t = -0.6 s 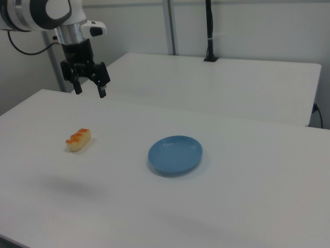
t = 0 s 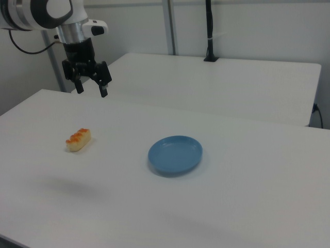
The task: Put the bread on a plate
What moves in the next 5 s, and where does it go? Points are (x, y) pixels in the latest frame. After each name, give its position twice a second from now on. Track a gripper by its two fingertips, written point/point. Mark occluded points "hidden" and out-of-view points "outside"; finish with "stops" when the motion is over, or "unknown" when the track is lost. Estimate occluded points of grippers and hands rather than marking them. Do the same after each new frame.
bread with orange topping: (78, 140) (78, 140) (78, 140) (78, 140) (80, 139) (92, 134) (103, 128) (134, 138) (164, 147) (175, 151) (175, 151)
gripper: (105, 96)/(83, 93) (100, 97)/(78, 94) (84, 106)/(64, 102) (78, 127)/(60, 124) (84, 137)/(68, 135) (86, 143)/(74, 142) (111, 131)/(100, 131) (177, 145)/(163, 145) (185, 153)/(169, 153) (178, 128)/(155, 127) (112, 92)/(92, 89)

